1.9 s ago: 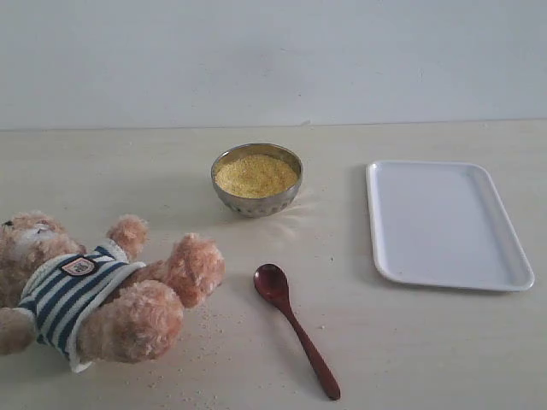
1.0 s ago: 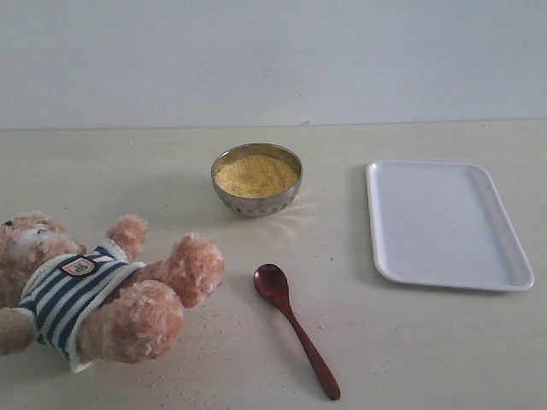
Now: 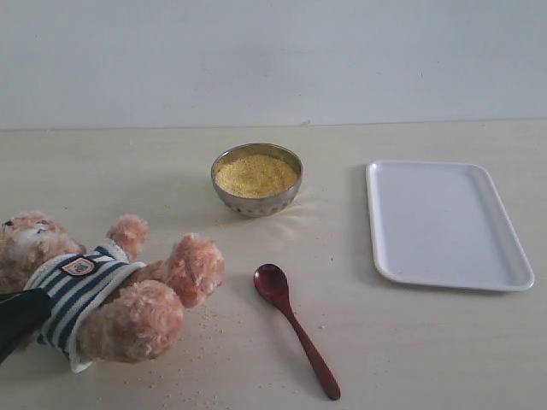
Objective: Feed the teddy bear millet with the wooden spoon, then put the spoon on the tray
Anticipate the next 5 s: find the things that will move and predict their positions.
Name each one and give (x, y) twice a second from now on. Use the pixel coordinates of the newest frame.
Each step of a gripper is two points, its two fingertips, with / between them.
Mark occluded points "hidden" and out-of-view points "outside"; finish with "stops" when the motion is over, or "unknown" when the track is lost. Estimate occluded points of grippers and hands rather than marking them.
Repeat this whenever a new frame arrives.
teddy bear in striped sweater: (99, 290) (99, 290) (99, 290) (99, 290) (108, 280) (116, 270) (125, 257) (133, 204) (104, 187) (80, 194) (76, 189)
robot's left gripper: (53, 301)/(54, 296) (30, 337)/(73, 274) (68, 372)/(115, 323) (6, 384)/(57, 311) (28, 362)/(81, 290) (86, 326)/(125, 255) (93, 312)/(131, 243) (127, 200)/(131, 176) (86, 221)/(91, 203) (60, 214)/(64, 194) (59, 209)/(63, 189)

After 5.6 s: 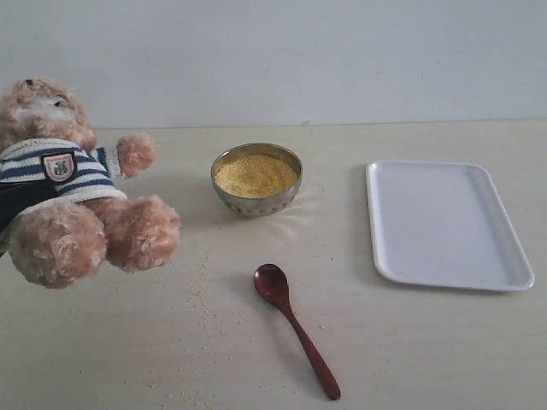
dark wooden spoon: (295, 327) (295, 327) (295, 327) (295, 327) (295, 327) (295, 327) (295, 327) (297, 325) (289, 240) (370, 122) (330, 115)
robot's right gripper: outside outside (528, 140)/(529, 140) (321, 333)/(323, 331) (297, 380)/(332, 334) (289, 330)/(325, 288) (283, 356)/(316, 314) (297, 358)/(323, 329) (307, 315)/(317, 306) (363, 150)/(371, 139) (322, 136)/(322, 124)

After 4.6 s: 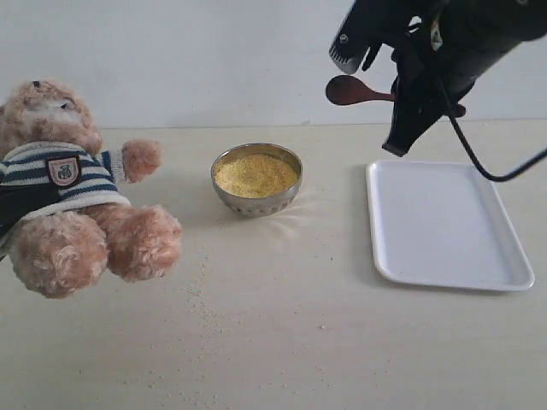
teddy bear in striped sweater: (77, 190) (77, 192) (77, 194) (77, 197) (77, 199) (77, 201) (77, 201) (79, 204) (85, 217) (112, 257) (129, 275)
dark wooden spoon: (391, 97) (325, 121) (300, 152) (293, 165) (290, 175) (288, 177) (286, 170) (297, 167) (300, 162) (249, 138) (203, 145)
robot's left gripper: (60, 210)/(65, 191) (59, 210)/(65, 193) (59, 210)/(66, 194) (59, 210)/(66, 194) (58, 212)/(66, 195) (57, 216)/(65, 200) (57, 216)/(65, 200) (57, 216)/(65, 200) (67, 231)/(75, 214) (107, 276)/(115, 257) (120, 285)/(126, 267)
robot's right gripper: (397, 113)/(404, 101) (316, 149)/(315, 137) (297, 159)/(297, 147) (299, 176)/(298, 164) (294, 188)/(295, 176) (301, 192)/(303, 181) (295, 195)/(299, 184) (313, 185)/(319, 175) (309, 174)/(316, 166) (264, 143)/(271, 134) (184, 154)/(192, 142)

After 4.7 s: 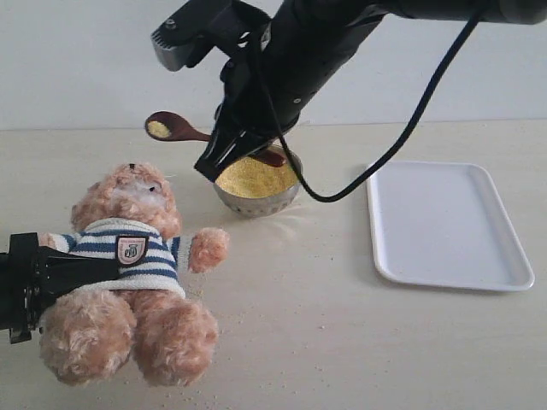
teddy bear in striped sweater: (129, 276) (129, 274) (129, 274) (129, 276) (129, 277) (129, 272) (129, 251) (128, 241) (126, 233) stops
dark wooden spoon: (212, 139) (196, 149) (186, 168) (176, 175) (169, 182) (178, 179) (252, 142) (297, 135) (292, 133) (303, 140) (310, 151)
robot's left gripper: (119, 286)/(125, 267) (121, 284)/(126, 266) (121, 285)/(127, 266) (121, 286)/(127, 267) (121, 286)/(127, 268) (121, 286)/(127, 269) (117, 272)/(121, 250) (113, 263)/(116, 239) (111, 259)/(114, 235) stops
robot's right gripper: (224, 153)/(233, 143) (204, 159)/(210, 146) (197, 184)/(199, 169) (200, 175)/(200, 160) (202, 185)/(203, 170) (203, 191)/(206, 176) (267, 141)/(276, 129) (306, 144)/(315, 135) (297, 143)/(307, 135) (316, 134)/(325, 127) (306, 163)/(312, 154)

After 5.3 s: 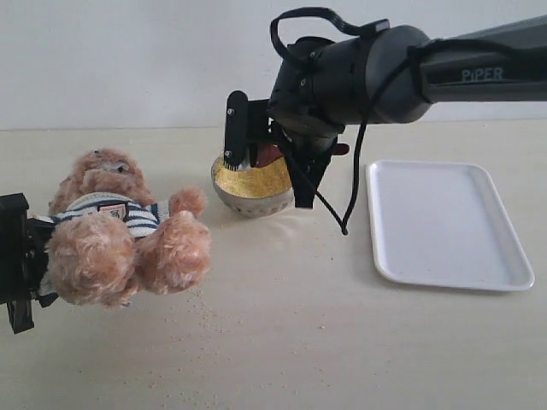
teddy bear in striped sweater: (124, 229) (123, 227) (122, 226) (122, 226) (122, 226) (122, 226) (124, 229) (128, 240) (143, 246) (149, 245) (149, 241)
dark wooden spoon: (299, 152) (298, 170) (296, 179) (290, 181) (288, 174) (292, 171) (263, 126) (153, 116) (163, 141) (192, 151) (191, 153)
robot's left gripper: (110, 257)/(113, 232) (109, 255)/(111, 230) (109, 255)/(111, 229) (109, 255)/(111, 229) (109, 255)/(111, 229) (109, 255)/(111, 229) (109, 255)/(112, 230) (115, 267)/(118, 241) (140, 279)/(144, 254) (138, 271)/(141, 246) (138, 261)/(141, 236)
robot's right gripper: (305, 158)/(305, 146) (307, 176)/(307, 165) (301, 191)/(303, 180) (296, 188)/(299, 177) (298, 192)/(302, 182) (302, 178)/(308, 169) (281, 132)/(289, 123) (167, 128)/(177, 118) (171, 154)/(178, 143) (211, 161)/(215, 149) (210, 174)/(213, 161)

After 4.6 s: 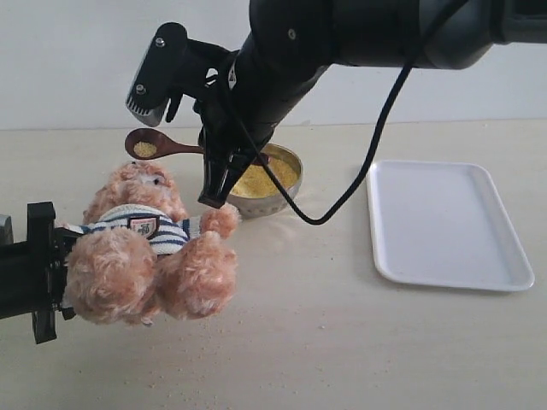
dark wooden spoon: (194, 150) (191, 153) (191, 151) (190, 150) (185, 152) (182, 152) (179, 154) (176, 157) (178, 163) (199, 153) (257, 139)
robot's right gripper: (211, 161)/(215, 149) (207, 172)/(210, 159) (207, 166)/(208, 153) (211, 155)/(213, 141) (209, 159)/(210, 145) (201, 160)/(201, 146) (198, 162)/(199, 148) (191, 163)/(192, 148) (202, 169)/(205, 154) (200, 165)/(207, 152) (290, 172)/(298, 163)

